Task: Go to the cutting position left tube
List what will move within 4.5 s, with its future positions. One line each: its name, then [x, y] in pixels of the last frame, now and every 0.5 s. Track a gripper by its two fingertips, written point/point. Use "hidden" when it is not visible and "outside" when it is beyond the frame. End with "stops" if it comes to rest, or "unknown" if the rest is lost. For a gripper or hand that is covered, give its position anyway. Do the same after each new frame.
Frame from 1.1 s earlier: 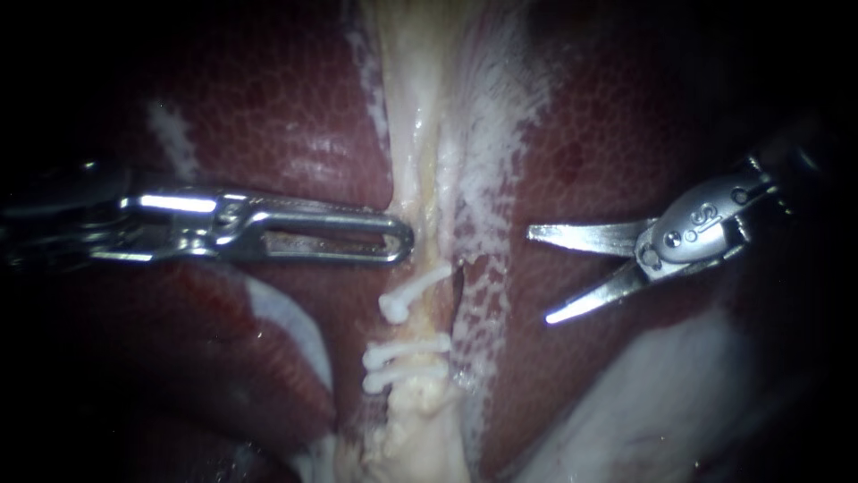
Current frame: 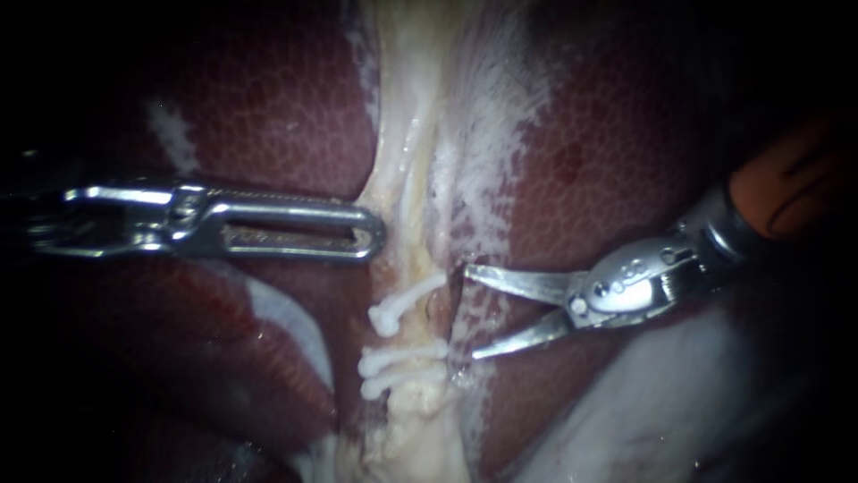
pale tissue tube with white clips: [406, 266] [382, 263] [372, 262] stops
left gripper: [383, 231]/[383, 240] [345, 213]/[345, 222] [327, 208]/[327, 217] [329, 209]/[329, 218] [333, 211]/[333, 221] stops
right gripper: [464, 271]/[473, 354] [421, 296]/[428, 377] [395, 312]/[401, 391] [387, 313]/[382, 388] [376, 310]/[357, 380] [365, 308]/[343, 379] [361, 306]/[337, 375] [360, 303]/[337, 371] [363, 303]/[339, 366] [363, 305]/[338, 360]

